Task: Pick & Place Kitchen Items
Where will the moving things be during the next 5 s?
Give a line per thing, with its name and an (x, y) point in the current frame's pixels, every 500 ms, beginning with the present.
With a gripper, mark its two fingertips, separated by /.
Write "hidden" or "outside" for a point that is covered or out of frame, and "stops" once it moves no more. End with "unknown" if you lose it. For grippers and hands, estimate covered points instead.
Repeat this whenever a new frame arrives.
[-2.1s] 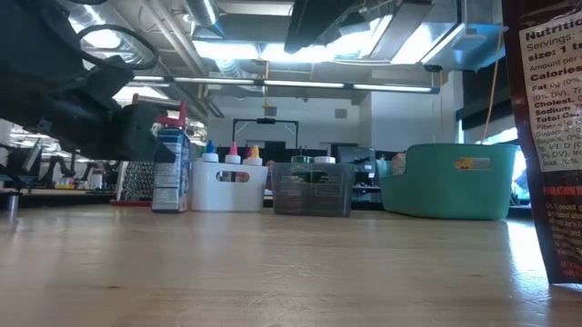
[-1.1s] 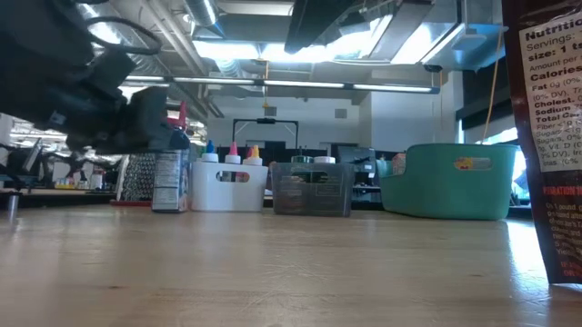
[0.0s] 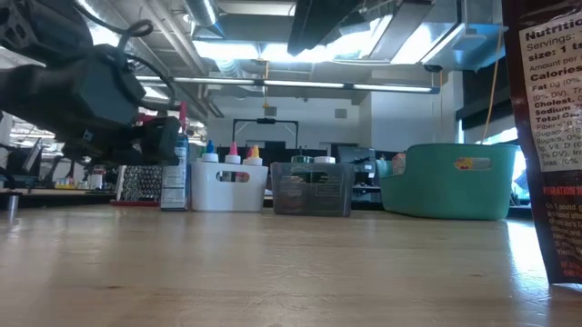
robot's left gripper: (152, 164)/(179, 165) (152, 162)/(176, 163) (140, 90)/(137, 70) (105, 16)/outside (102, 5)/outside (105, 8)/outside (105, 9)/outside (104, 9)/outside (102, 9)/outside stops
robot's right gripper: (305, 45)/(292, 54) (290, 46)/(285, 51) outside outside/(178, 19) (159, 65)/(181, 80) (163, 112)/(188, 117) (159, 122)/(185, 127) (160, 133)/(186, 135) (160, 142)/(186, 144) (166, 149)/(188, 148) (179, 148)/(186, 146)

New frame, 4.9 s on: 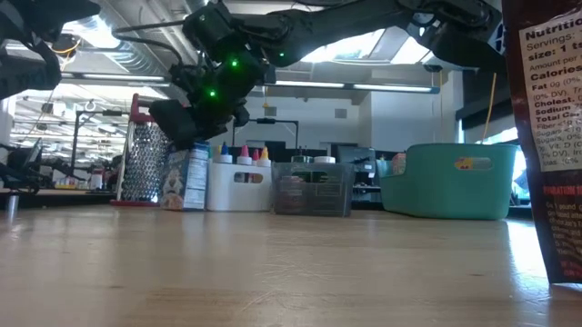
small blue cereal box: (185, 173) (162, 166) (277, 65) (349, 84) (421, 102) (448, 115) (447, 122) (448, 139) (451, 162) hidden hidden
robot's left gripper: (100, 9)/outside (100, 10)/outside (97, 9)/outside (94, 10)/outside (98, 12)/outside (109, 12)/outside stops
robot's right gripper: (178, 149)/(187, 147) (159, 136)/(165, 135) (254, 42)/(258, 41) (341, 17)/(346, 17) (419, 56)/(423, 55) (430, 101)/(434, 99) (427, 95)/(431, 93) (426, 121)/(430, 118) (433, 136)/(437, 133) (435, 144)/(439, 139) (427, 148)/(442, 134)

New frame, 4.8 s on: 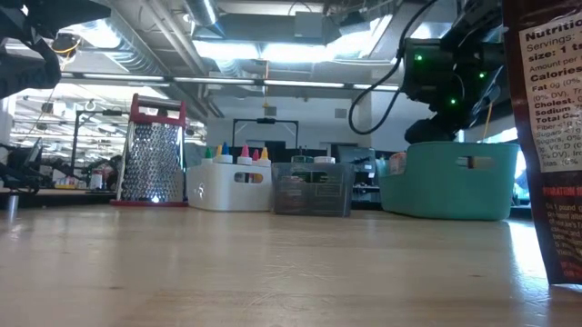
brown seasoning pouch: (557, 132) (557, 132) (557, 132) (557, 132) (557, 132) (557, 132) (557, 132) (557, 132) (558, 133) (536, 116) (473, 103)
robot's left gripper: (113, 12)/outside (113, 12)/outside (113, 13)/outside (112, 14)/outside (111, 15)/outside (109, 16)/outside (108, 16)/outside (104, 19)/outside (103, 20)/outside (104, 19)/outside (105, 16)/outside
robot's right gripper: (432, 147)/(442, 138) (415, 129)/(433, 113) (398, 67)/(403, 71) outside outside outside outside outside outside outside (386, 41)/(386, 41)

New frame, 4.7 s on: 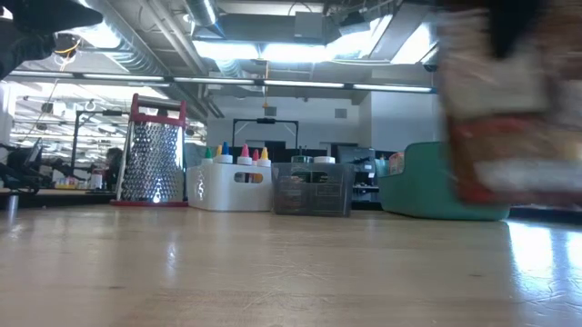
brown seasoning pouch: (516, 100) (436, 106) (356, 112) (321, 116) (324, 136) (328, 147) (333, 159) (319, 166) (332, 175) stops
robot's left gripper: (104, 19)/outside (105, 15)/outside (100, 23)/(73, 1) (94, 27)/(57, 6) (90, 28)/(48, 8) (89, 29)/(46, 9) (84, 31)/(36, 9) (81, 34)/(32, 7) (81, 34)/(32, 7) (81, 34)/(32, 7) (72, 36)/(12, 2)
robot's right gripper: (514, 58)/(513, 59) (328, 65)/(328, 65) (321, 101)/(321, 101) (317, 104)/(317, 104) (321, 126)/(321, 126) (324, 134)/(324, 134) (329, 145)/(329, 145) (310, 153)/(311, 153) (338, 157)/(339, 156) (333, 157)/(335, 157) (334, 157)/(340, 156)

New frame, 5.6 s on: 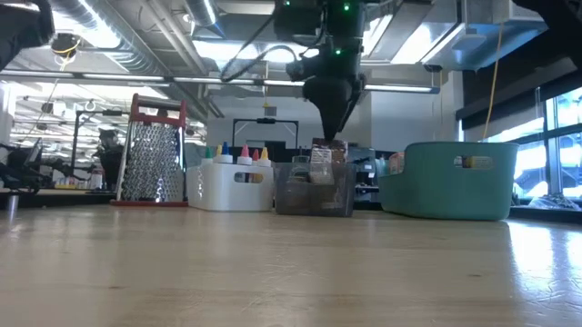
blue Rice Krispies box: hidden hidden hidden hidden hidden hidden hidden hidden hidden (140, 73) (194, 54)
robot's left gripper: outside outside outside outside outside outside outside outside outside (85, 46)/(81, 44) (174, 32)/(169, 31)
robot's right gripper: (329, 140)/(339, 131) (330, 131)/(335, 120) (313, 123)/(322, 113) (277, 96)/(294, 95) (257, 55)/(277, 69) (249, 39)/(270, 58) (266, 92)/(283, 98) (259, 93)/(275, 97) (228, 69)/(247, 76) (236, 64)/(252, 54) (243, 56)/(258, 34)

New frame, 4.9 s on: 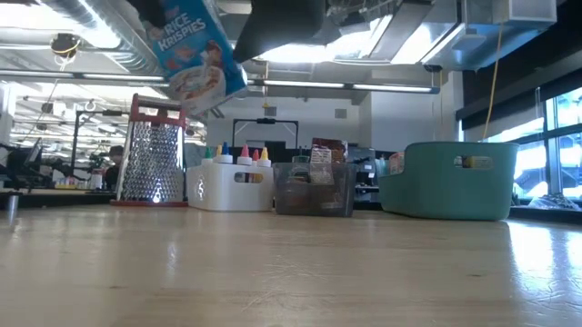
blue Rice Krispies box: (192, 51) (203, 68) (213, 85) (215, 88) (222, 91) (281, 96) (353, 101) (425, 105) (413, 116) (411, 128) (421, 142)
robot's left gripper: (169, 32)/(164, 30) (187, 68)/(183, 70) (194, 67)/(190, 69) (194, 68)/(189, 70) (199, 65)/(188, 70) (192, 59)/(174, 70) (169, 60)/(152, 73) (160, 71)/(143, 85) (157, 77)/(142, 93) (153, 72)/(140, 92) (151, 70)/(139, 90)
robot's right gripper: (234, 59)/(249, 42) (238, 66)/(252, 46) (215, 67)/(233, 55) (216, 63)/(222, 59) (217, 65)/(223, 61) (282, 70)/(286, 60) (354, 67)/(359, 57) (412, 84)/(422, 81) (396, 99)/(407, 97) (397, 104)/(408, 103) (413, 122)/(424, 120)

